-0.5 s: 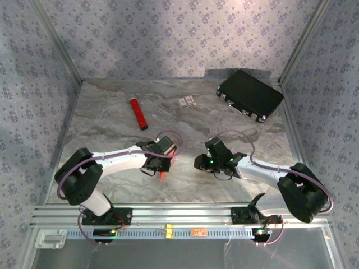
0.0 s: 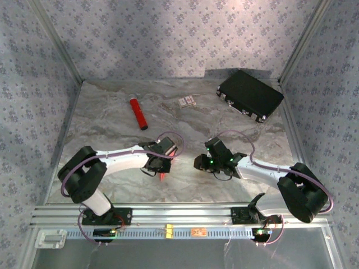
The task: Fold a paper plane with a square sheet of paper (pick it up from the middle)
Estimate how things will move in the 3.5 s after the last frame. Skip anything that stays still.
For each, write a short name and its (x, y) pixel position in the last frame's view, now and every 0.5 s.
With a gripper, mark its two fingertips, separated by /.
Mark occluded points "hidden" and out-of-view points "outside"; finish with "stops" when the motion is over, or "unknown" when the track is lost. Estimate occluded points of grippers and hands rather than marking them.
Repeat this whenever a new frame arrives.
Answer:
robot's left gripper: (163, 168)/(164, 168) (164, 168)/(166, 168) (166, 166)/(172, 166) (167, 165)/(173, 165) (163, 154)/(176, 153) (101, 142)/(121, 136) (97, 137)/(116, 133) (100, 132)/(119, 129)
robot's right gripper: (195, 164)/(200, 165) (195, 164)/(200, 165) (199, 160)/(204, 161) (204, 159)/(209, 160) (228, 140)/(239, 143) (240, 134)/(256, 135) (239, 130)/(258, 130) (240, 129)/(259, 130)

